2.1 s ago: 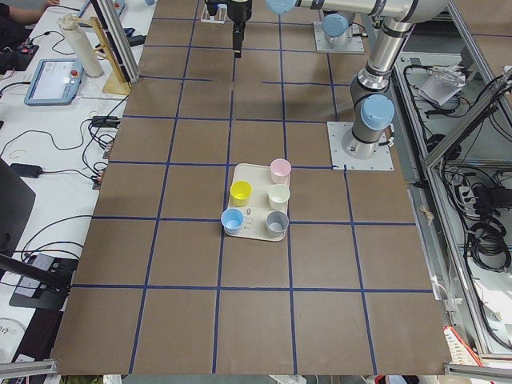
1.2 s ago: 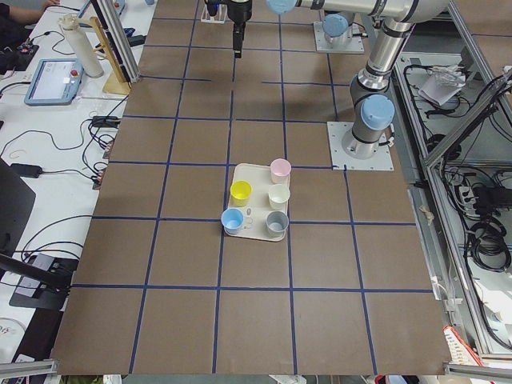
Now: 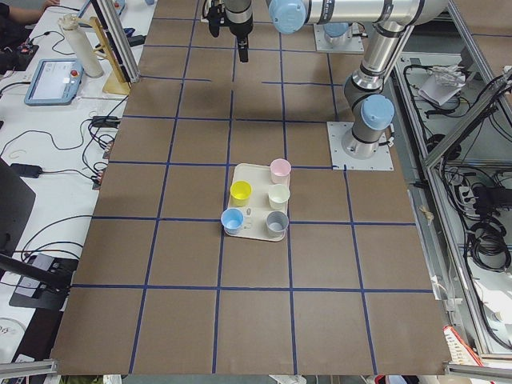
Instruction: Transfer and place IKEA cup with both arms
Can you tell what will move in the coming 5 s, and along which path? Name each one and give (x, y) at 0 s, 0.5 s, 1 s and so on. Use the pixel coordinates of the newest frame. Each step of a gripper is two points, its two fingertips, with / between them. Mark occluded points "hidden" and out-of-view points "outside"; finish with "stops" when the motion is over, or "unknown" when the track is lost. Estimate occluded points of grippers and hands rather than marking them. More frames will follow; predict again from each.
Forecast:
robot's left gripper: (244, 61)/(243, 39) (251, 60)/(248, 35) (250, 41)/(244, 15) (254, 29)/(248, 6) (254, 17)/outside (256, 15)/outside (258, 11)/outside (258, 7)/outside (257, 4)/outside (257, 1)/outside outside

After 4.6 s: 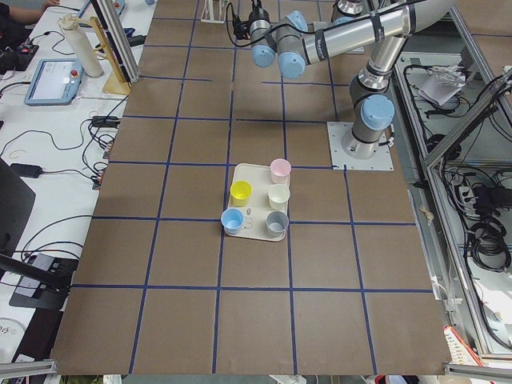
light blue cup: hidden hidden hidden hidden (253, 3) (255, 41) (251, 82) (247, 124) (245, 143) (242, 156) (241, 165)
robot's left gripper: (257, 0)/outside outside outside outside (254, 11)/(254, 10) (256, 48)/(256, 47) (256, 87)/(256, 86) (246, 126)/(246, 125) (233, 155)/(233, 154) (233, 167)/(234, 166) (235, 171)/(235, 170)

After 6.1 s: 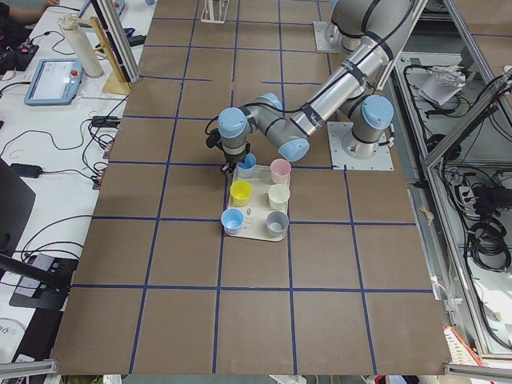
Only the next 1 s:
robot's left gripper: (231, 174)/(240, 162) (217, 148)/(228, 130) (221, 88)/(224, 69)

